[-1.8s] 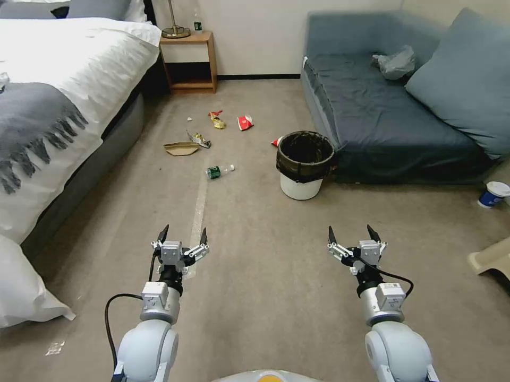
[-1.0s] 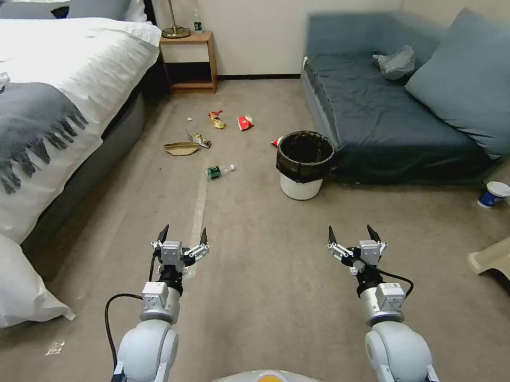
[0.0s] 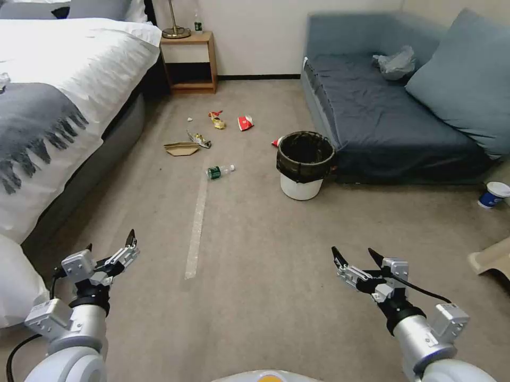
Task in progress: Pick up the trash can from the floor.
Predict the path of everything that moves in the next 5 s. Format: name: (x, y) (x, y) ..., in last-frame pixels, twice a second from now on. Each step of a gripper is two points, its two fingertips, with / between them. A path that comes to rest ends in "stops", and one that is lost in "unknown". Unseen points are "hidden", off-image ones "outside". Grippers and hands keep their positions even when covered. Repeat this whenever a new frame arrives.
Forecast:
white trash can with black liner: (304, 165) (304, 165) (302, 164) (300, 164) (278, 162) (263, 162) (263, 162) (263, 162) (263, 162) (261, 169) (261, 185)

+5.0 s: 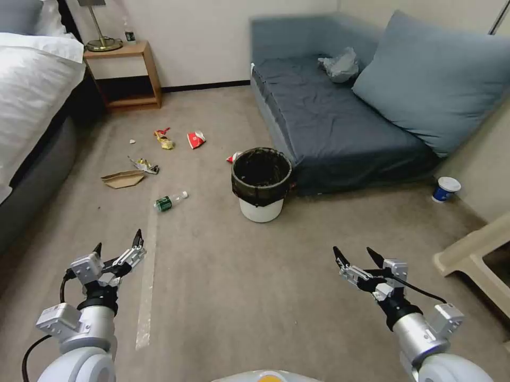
white trash can with black liner: (261, 185) (262, 200) (262, 217) (263, 237) (263, 246) stops
robot's left gripper: (101, 242)/(139, 227) (101, 242)/(140, 228) (102, 242)/(141, 228) (104, 243)/(142, 229) (105, 242)/(144, 228) (119, 230)/(155, 218) (149, 204)/(179, 195) (194, 207)/(220, 201) (208, 224)/(235, 221) (215, 232)/(242, 228) (219, 234)/(245, 230)
robot's right gripper: (368, 247)/(336, 246) (369, 248)/(336, 247) (369, 248)/(337, 247) (369, 248)/(337, 247) (369, 247)/(337, 246) (367, 246)/(335, 246) (368, 248)/(335, 247) (379, 251)/(345, 248) (391, 253)/(356, 248) stops

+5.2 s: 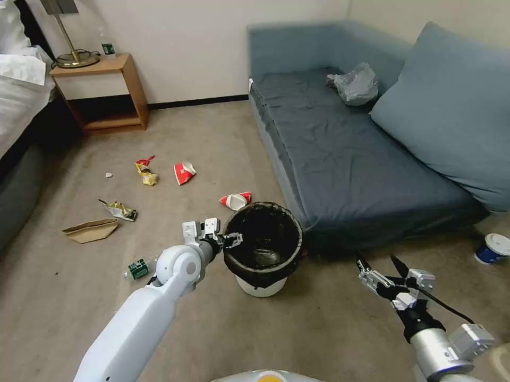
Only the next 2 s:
white trash can with black liner: (263, 249) (263, 248) (261, 247) (247, 241) (237, 240)
robot's left gripper: (224, 234)/(244, 231) (231, 232)/(237, 231) (230, 231)/(231, 230) (212, 224)/(213, 224) (198, 221)/(199, 221)
robot's right gripper: (392, 254)/(358, 248) (393, 254)/(359, 248) (394, 254)/(360, 248) (391, 251)/(356, 246) (384, 248)/(349, 244)

